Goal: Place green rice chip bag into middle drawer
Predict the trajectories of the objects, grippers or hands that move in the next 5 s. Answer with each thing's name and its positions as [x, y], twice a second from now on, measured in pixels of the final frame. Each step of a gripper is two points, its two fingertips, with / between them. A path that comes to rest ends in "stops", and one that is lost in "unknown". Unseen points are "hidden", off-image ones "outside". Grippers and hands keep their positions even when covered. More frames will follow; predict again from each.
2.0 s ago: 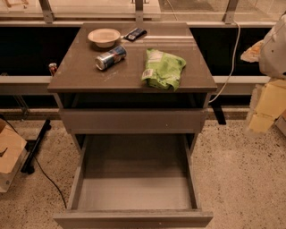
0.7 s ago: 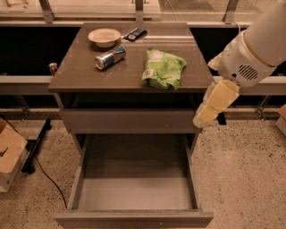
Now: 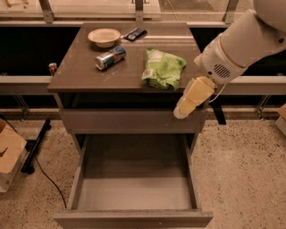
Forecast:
green rice chip bag: [163, 69] [163, 69] [163, 69] [163, 69] [163, 68] [162, 66] [161, 64] [162, 63] [165, 64] [169, 64] [173, 65]
robot gripper: [177, 115]/[195, 61] [168, 107]/[189, 59] [159, 93]/[180, 56] [154, 89]/[175, 56] [152, 85]/[171, 58] [152, 82]/[167, 61] [155, 78]/[163, 66] [159, 74]/[164, 65] [166, 71]/[170, 63] [175, 69]/[179, 60] [184, 67]/[188, 56]

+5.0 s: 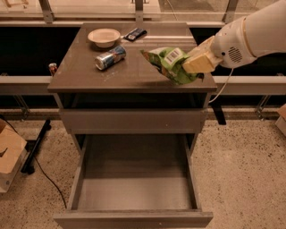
green rice chip bag: [173, 65] [185, 79] [196, 102] [192, 121] [186, 134] [179, 143] [172, 149] [170, 158] [168, 164] [167, 169] [164, 176]
robot gripper: [184, 67]/[188, 56] [199, 79]/[202, 68] [210, 100]/[213, 89] [204, 119]/[206, 109] [197, 131]/[199, 123] [189, 140]/[191, 133] [181, 146]/[183, 140] [177, 156]/[179, 150] [175, 161]/[177, 155] [173, 167]/[175, 161] [168, 174]/[171, 168]

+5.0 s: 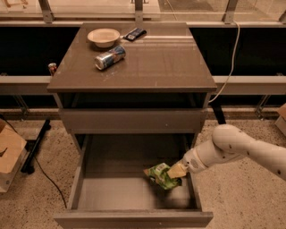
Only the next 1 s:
green rice chip bag: [164, 176] [163, 182] [161, 188]
robot gripper: [168, 174]/[171, 168] [166, 180]/[171, 171] [164, 184]/[174, 166]

